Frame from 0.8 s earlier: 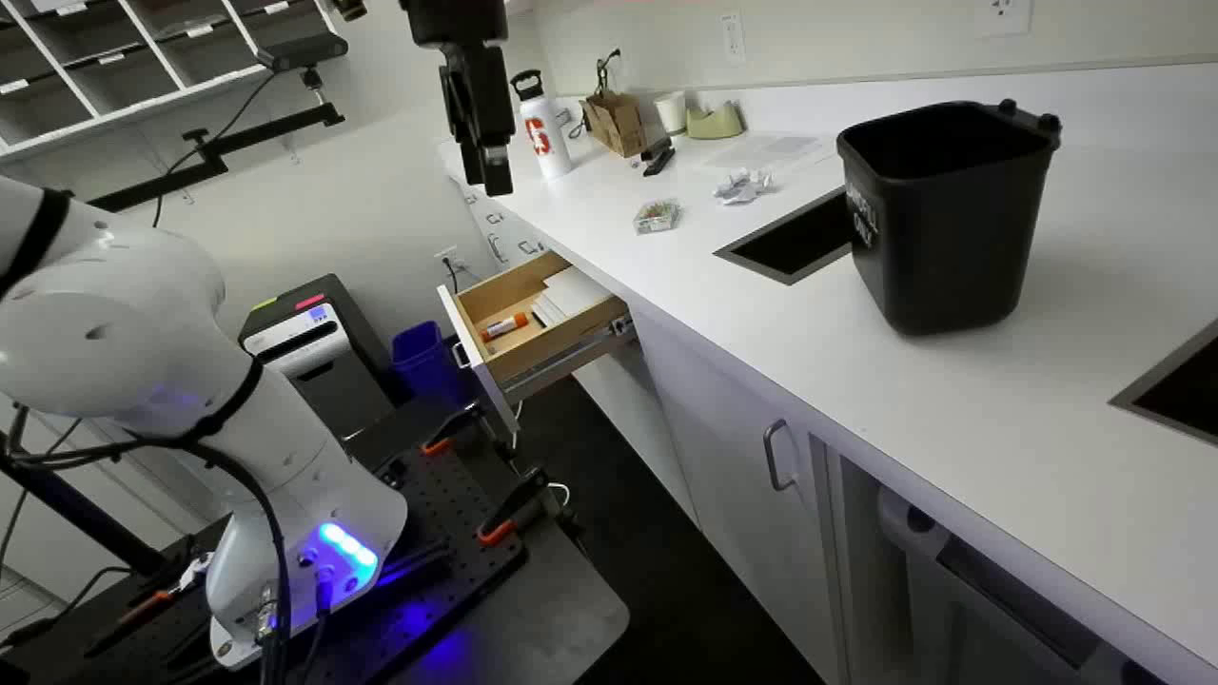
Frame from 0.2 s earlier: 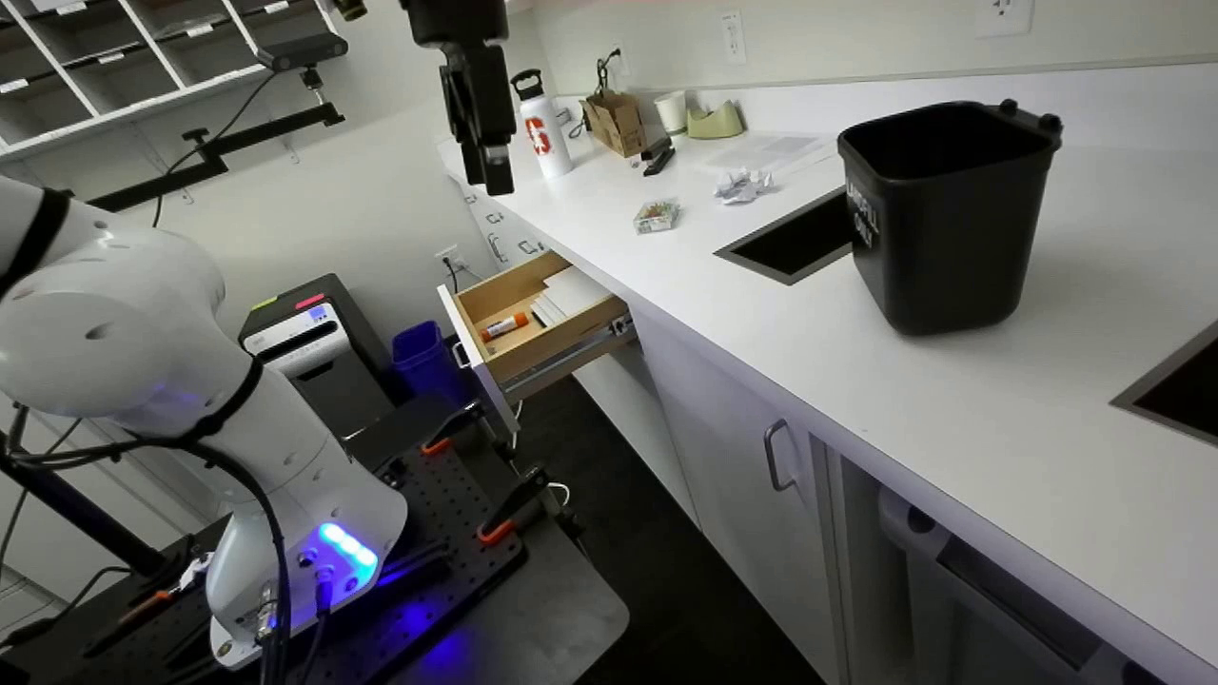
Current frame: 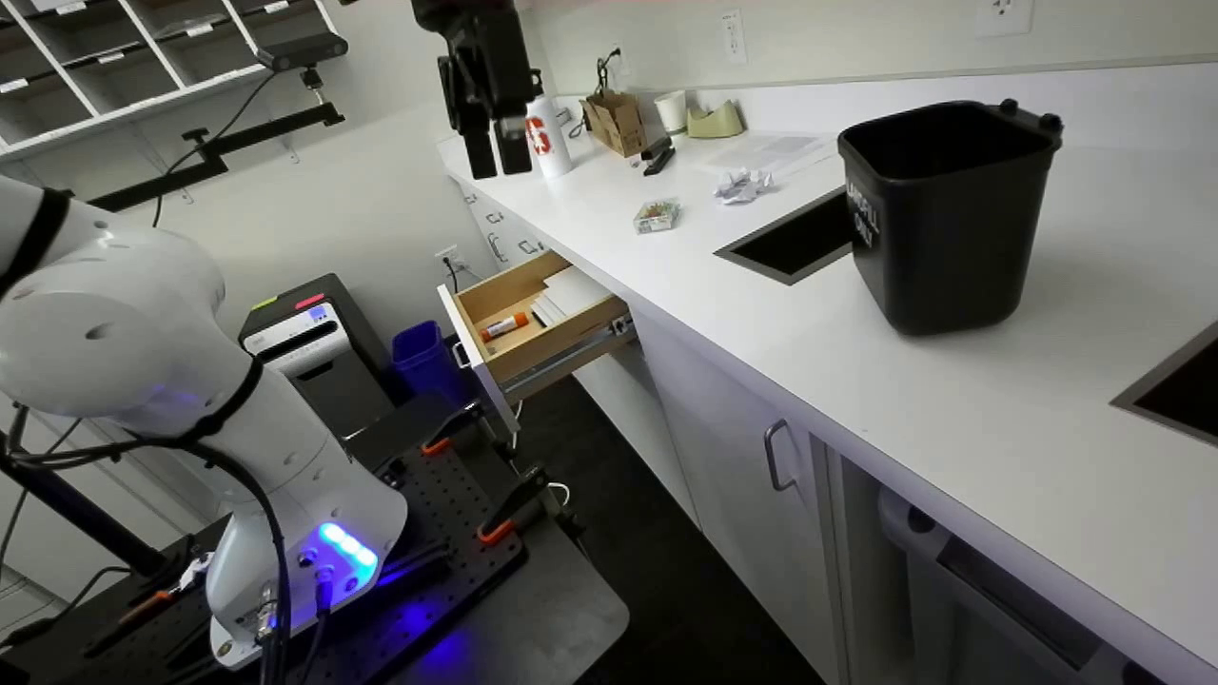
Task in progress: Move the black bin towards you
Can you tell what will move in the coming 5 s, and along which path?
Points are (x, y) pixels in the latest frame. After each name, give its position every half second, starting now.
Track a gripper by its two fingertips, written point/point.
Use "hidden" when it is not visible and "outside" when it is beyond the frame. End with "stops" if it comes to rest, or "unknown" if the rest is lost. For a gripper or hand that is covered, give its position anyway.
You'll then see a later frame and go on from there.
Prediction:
black bin: (944, 213) (944, 213) (944, 213) (944, 213) (944, 213) (944, 213) (944, 213) (943, 210) (937, 208) (899, 241) (897, 258)
gripper: (523, 170)/(489, 176) (669, 42)/(567, 96) (705, 28)/(591, 85) (820, 41)/(706, 101) (858, 78)/(759, 122) (894, 135)/(804, 167) (877, 188)/(824, 203) (864, 190)/(857, 193) (859, 183)/(851, 185) (812, 216)/(804, 217) (818, 232)/(810, 233)

